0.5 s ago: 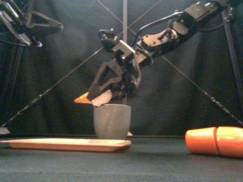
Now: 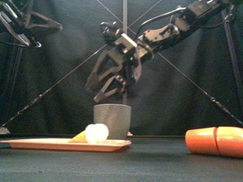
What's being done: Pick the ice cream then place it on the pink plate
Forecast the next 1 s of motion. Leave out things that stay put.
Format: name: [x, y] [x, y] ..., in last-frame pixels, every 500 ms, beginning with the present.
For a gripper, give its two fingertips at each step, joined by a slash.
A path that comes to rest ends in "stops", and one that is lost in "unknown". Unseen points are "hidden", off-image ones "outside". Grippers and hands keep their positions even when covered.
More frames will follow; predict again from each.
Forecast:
right gripper: [87, 89]/[96, 101] [149, 22]/[147, 40] [192, 10]/[181, 30]

